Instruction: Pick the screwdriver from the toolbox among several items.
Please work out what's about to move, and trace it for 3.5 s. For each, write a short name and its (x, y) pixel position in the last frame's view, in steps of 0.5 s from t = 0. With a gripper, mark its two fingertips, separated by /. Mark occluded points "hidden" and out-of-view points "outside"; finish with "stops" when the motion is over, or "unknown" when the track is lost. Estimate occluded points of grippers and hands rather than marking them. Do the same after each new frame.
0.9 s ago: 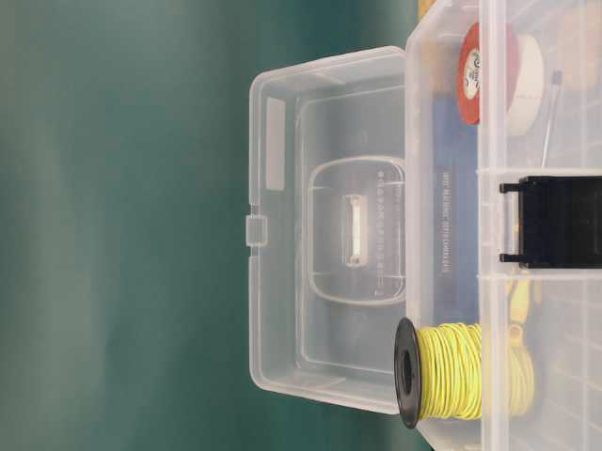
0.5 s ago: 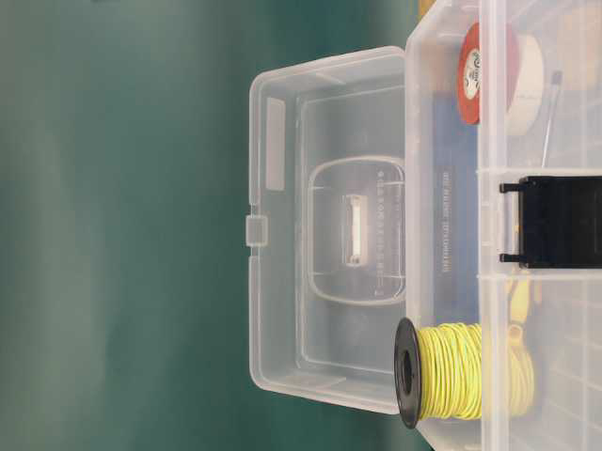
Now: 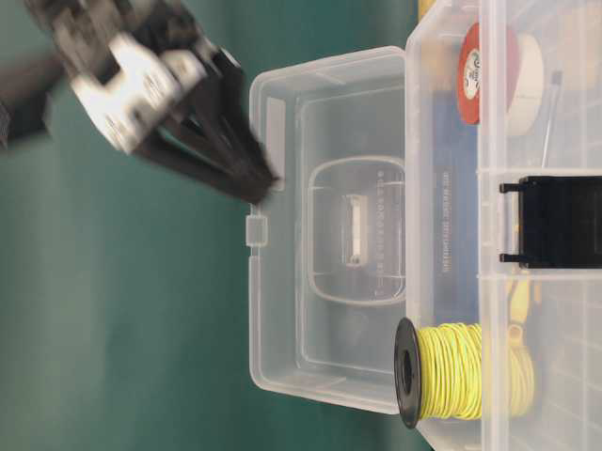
yellow and black screwdriver: (534, 210) (534, 210) (530, 205) (452, 194) (439, 250) hidden hidden hidden
black robot gripper: (276, 179)/(262, 200) (437, 230)/(429, 263) (528, 267)/(523, 289) (440, 264)/(435, 287) (422, 346)/(419, 371) outside outside outside

